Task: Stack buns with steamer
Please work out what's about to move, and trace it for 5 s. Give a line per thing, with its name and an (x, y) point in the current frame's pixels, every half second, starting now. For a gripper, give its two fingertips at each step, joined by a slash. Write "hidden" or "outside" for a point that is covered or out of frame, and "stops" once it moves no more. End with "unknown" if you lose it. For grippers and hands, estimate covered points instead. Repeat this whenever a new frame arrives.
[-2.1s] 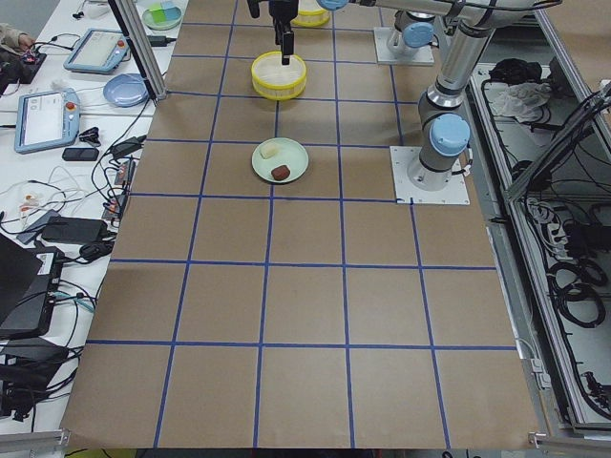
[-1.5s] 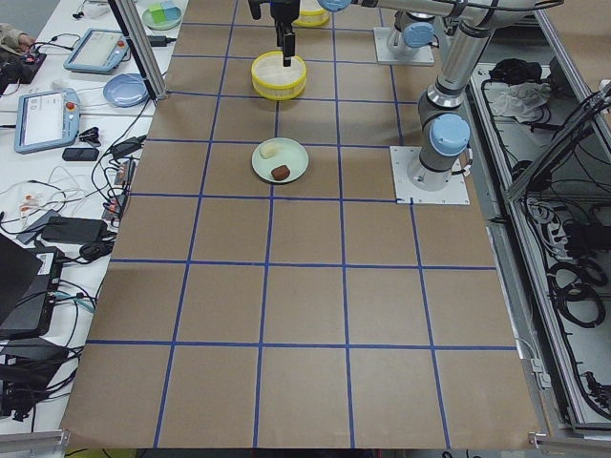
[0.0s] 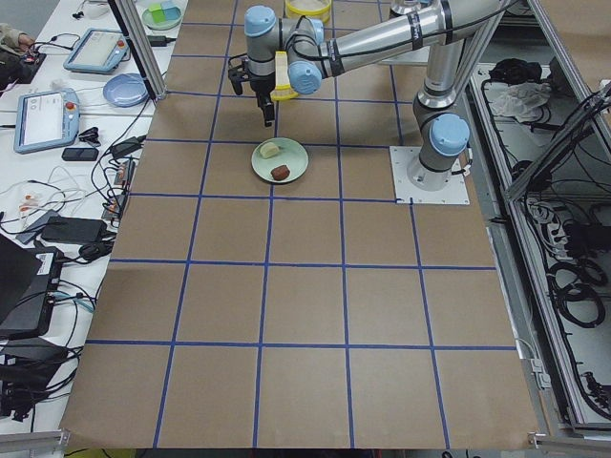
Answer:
pale cream bun: (270, 150) (270, 150) (270, 150) (270, 150) (268, 150) (265, 141) (258, 104) (263, 89) (268, 73) (273, 70) (277, 75)
yellow steamer tier: (308, 10) (308, 10) (308, 10) (308, 10) (307, 10) (302, 8) (297, 2) hidden hidden hidden hidden
robot's left gripper: (268, 131)/(261, 113) (264, 145)/(256, 128) (265, 152)/(256, 136) (272, 156)/(264, 142) (269, 153)/(267, 148) (262, 143)/(261, 141) (257, 102)/(256, 101) (263, 68)/(262, 67) (267, 66)/(267, 65) (271, 72)/(271, 71) (278, 81)/(273, 68)
robot's right gripper: outside outside outside outside (302, 1)/outside outside outside outside outside outside outside

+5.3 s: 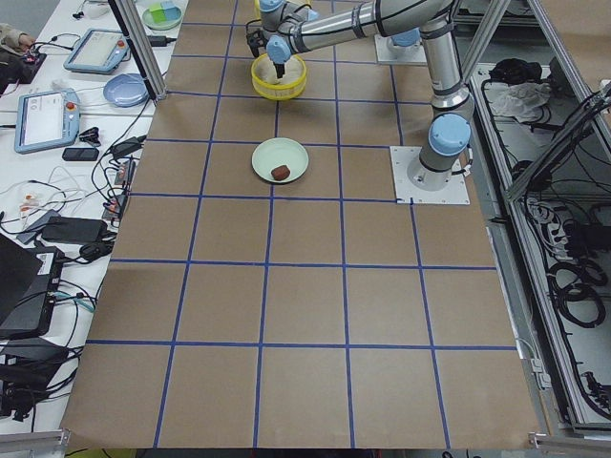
brown bun: (281, 173) (281, 173) (281, 173) (281, 173) (281, 173) (281, 173) (281, 173) (281, 173) (275, 162) (267, 147) (260, 131)
yellow steamer tier: (283, 3) hidden hidden hidden hidden hidden (277, 60) (274, 58) (275, 58) (279, 60) (282, 61)
robot's left gripper: (280, 78)/(274, 62) (269, 78)/(263, 59) (257, 103)/(253, 83) (259, 120)/(255, 100) (264, 130)/(259, 111) (273, 160)/(267, 142) (275, 175)/(268, 157) (285, 178)/(277, 161) (283, 175)/(280, 167) (276, 170)/(275, 168) (264, 132)/(263, 130)
robot's right gripper: outside (282, 15)/(282, 14) (282, 32)/(283, 30) (278, 45)/(279, 44) (279, 49)/(279, 48) (281, 50)/(281, 48) (283, 50)/(283, 49) (278, 47)/(278, 45) (280, 47)/(280, 46) stops

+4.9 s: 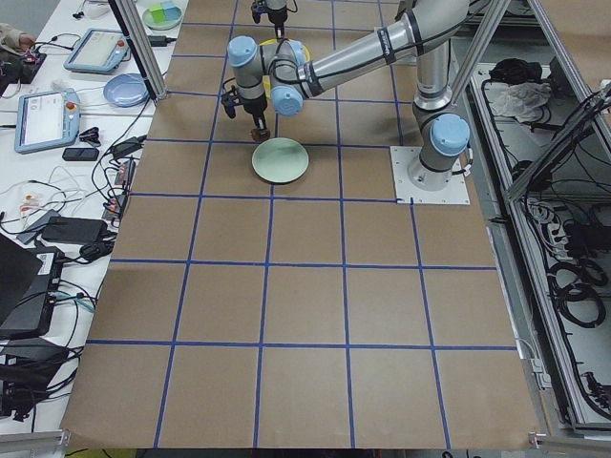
brown bun: (260, 135) (263, 108) (267, 83) (273, 70) (280, 66) (286, 65) (290, 65) stops
robot's left gripper: (264, 139)/(264, 137) (266, 98)/(265, 96) (270, 86)/(269, 84) (278, 73)/(277, 72) (285, 63)/(284, 61) (287, 63)/(285, 58) (290, 66)/(284, 51) (290, 66)/(284, 49) stops
robot's right gripper: (283, 50)/(283, 49) (284, 51)/(284, 48) (280, 28)/(280, 16) outside outside stops

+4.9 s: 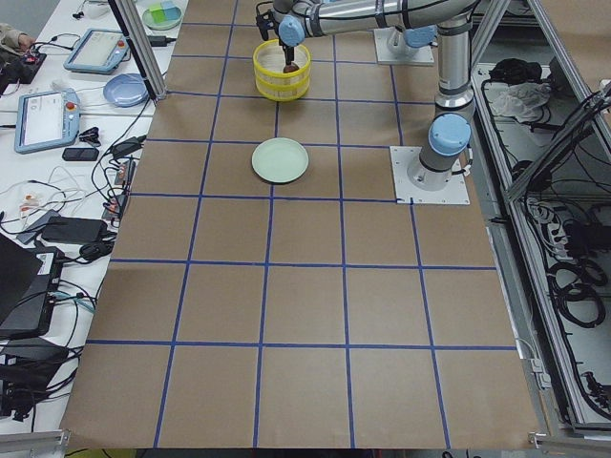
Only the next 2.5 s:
robot's left gripper: (287, 67)/(281, 49) (277, 70)/(273, 52) (275, 79)/(273, 61) (283, 80)/(282, 62) (287, 77)/(286, 59) (288, 77)/(286, 58)

